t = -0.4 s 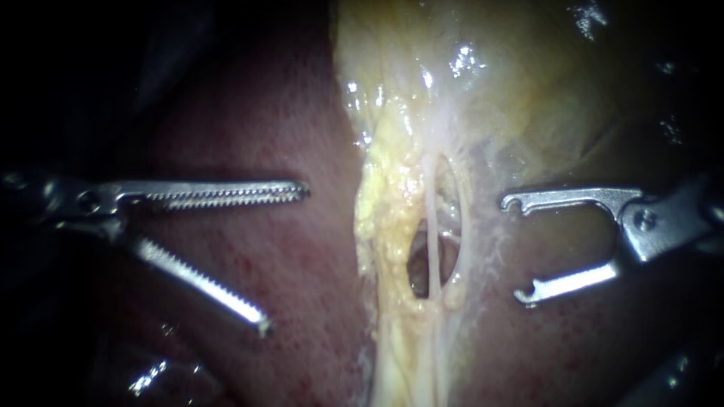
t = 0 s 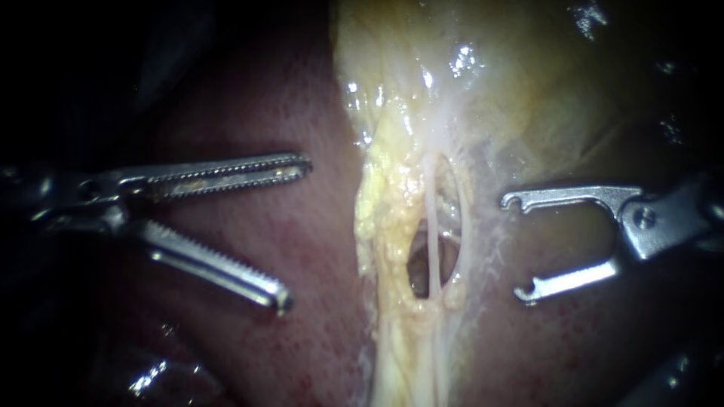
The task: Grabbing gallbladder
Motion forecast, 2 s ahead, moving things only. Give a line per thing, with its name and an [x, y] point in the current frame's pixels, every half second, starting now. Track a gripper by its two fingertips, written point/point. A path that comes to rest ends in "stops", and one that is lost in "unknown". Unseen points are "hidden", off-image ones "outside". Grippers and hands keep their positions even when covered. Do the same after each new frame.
left gripper: [309, 165]/[286, 304] [342, 158]/[334, 272] [371, 162]/[370, 253] [387, 164]/[391, 227] [397, 167]/[399, 197]

